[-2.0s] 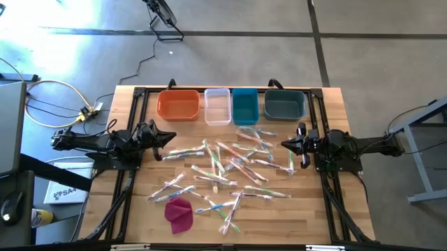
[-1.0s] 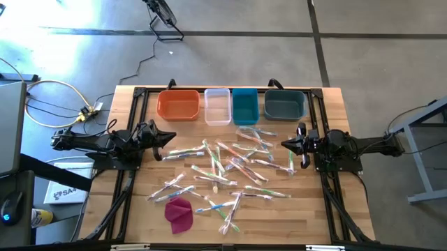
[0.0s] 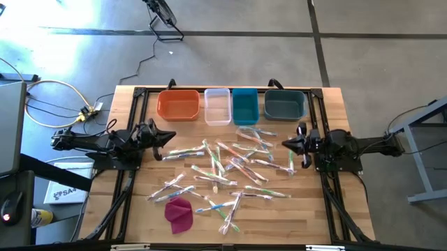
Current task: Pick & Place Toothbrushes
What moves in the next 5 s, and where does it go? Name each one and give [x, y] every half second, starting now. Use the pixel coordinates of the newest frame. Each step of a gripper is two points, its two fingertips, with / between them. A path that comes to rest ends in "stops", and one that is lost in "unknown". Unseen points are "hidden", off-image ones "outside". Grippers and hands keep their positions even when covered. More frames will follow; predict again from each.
robot's left gripper: [177, 134]/[177, 135] [178, 144]/[178, 144] stops
robot's right gripper: [283, 143]/[283, 143] [283, 141]/[283, 140] [284, 136]/[284, 136] [280, 133]/[280, 133] [268, 134]/[268, 134] [263, 136]/[263, 136] [261, 137]/[261, 137] [258, 141]/[260, 136] [258, 143]/[262, 136] [259, 143]/[262, 138] [260, 141]/[260, 141]

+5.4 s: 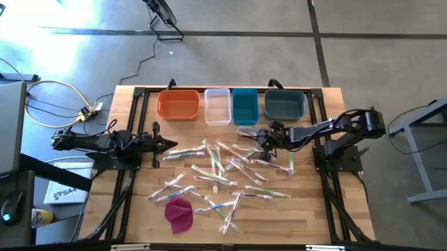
wrapped orange toothbrush: [255, 139] [251, 134] [246, 129] [242, 125] [236, 125] [232, 127] [230, 128] stops
robot's left gripper: [178, 145]/[178, 145] [178, 145]/[178, 145] [178, 143]/[178, 143] [177, 135]/[177, 138] [176, 131]/[177, 138] [177, 132]/[178, 139] [181, 132]/[183, 139] [187, 133]/[188, 140] [194, 133]/[196, 140] [203, 124]/[205, 132] [215, 125]/[216, 132]
robot's right gripper: [260, 141]/[260, 141] [258, 136]/[258, 135] [251, 132]/[252, 131] [247, 128]/[248, 128] [242, 128]/[242, 128] [233, 132]/[233, 131] stops

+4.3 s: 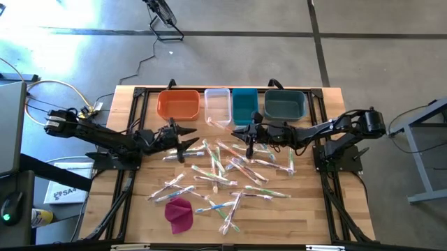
wrapped orange toothbrush: [228, 130] [228, 130] [228, 130] [228, 130] [228, 130] [228, 131] [228, 131] [224, 131] [211, 123] [195, 114] [179, 106]
robot's left gripper: [198, 130]/[200, 137] [210, 125]/[211, 133] [222, 125]/[223, 132] [224, 125]/[225, 133] [224, 127]/[225, 132] [224, 128]/[225, 131] [224, 130]/[224, 131] [224, 130]/[224, 131] [211, 123]/[211, 124] [189, 110]/[190, 111] [179, 104]/[180, 105]
robot's right gripper: [232, 133]/[232, 133] [232, 134]/[232, 133] [232, 134]/[232, 133] [232, 134]/[233, 133] [232, 134]/[232, 133] [232, 134]/[232, 133] [232, 136]/[233, 131] [238, 138]/[240, 129] [250, 139]/[252, 130] stops

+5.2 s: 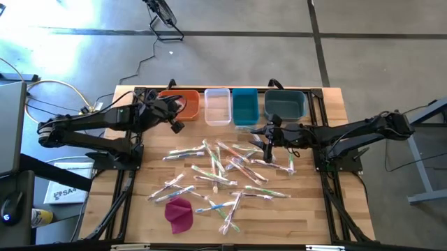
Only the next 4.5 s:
robot's left gripper: [179, 102]/[180, 103] [175, 96]/[176, 97] [171, 100]/[172, 101] [171, 101]/[172, 102] [171, 98]/[174, 101] [174, 94]/[178, 97] [182, 100]/[184, 103] [192, 109]/[192, 109] [195, 120]/[195, 120] [194, 126]/[194, 126]

